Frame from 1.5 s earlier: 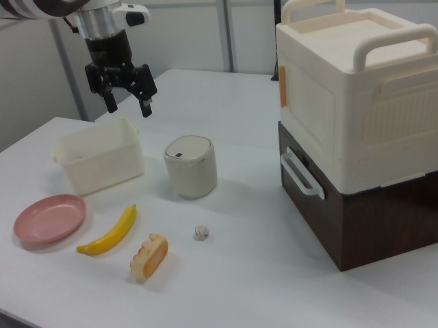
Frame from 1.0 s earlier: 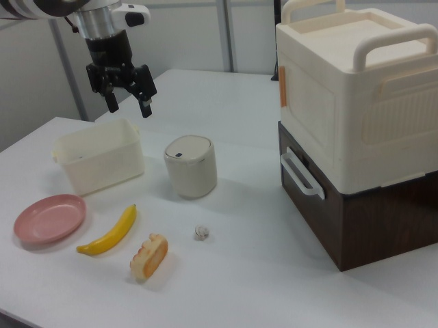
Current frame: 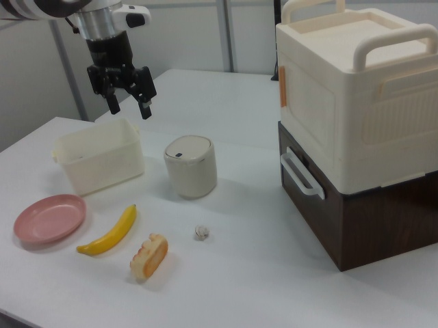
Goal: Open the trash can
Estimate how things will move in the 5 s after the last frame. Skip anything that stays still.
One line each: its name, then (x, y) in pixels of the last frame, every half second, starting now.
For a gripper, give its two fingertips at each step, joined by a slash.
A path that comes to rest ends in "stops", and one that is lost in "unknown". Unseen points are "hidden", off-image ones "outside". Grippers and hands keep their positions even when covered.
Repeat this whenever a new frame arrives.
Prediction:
gripper: (147, 117)/(118, 113) (147, 116)/(117, 112) (147, 116)/(117, 112) (147, 116)/(117, 112) (147, 118)/(118, 114) (137, 129)/(129, 128) (155, 118)/(155, 118) (174, 136)/(174, 136) (181, 148)/(181, 147) stops

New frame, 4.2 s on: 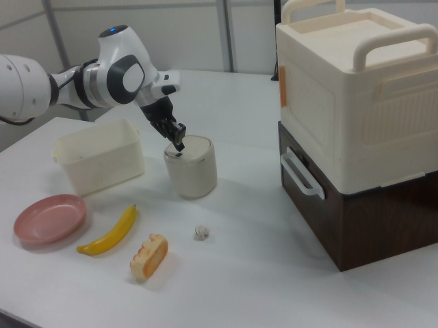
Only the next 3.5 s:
beige trash can lid: (188, 147) (190, 143) (192, 140) (193, 129) (194, 125) stops
gripper: (182, 149)/(181, 149) (181, 153)/(180, 153) (179, 137)/(179, 137) (159, 117)/(159, 117) (141, 122)/(140, 122) (141, 123)/(135, 122) (151, 122)/(120, 114) (150, 121)/(119, 114)

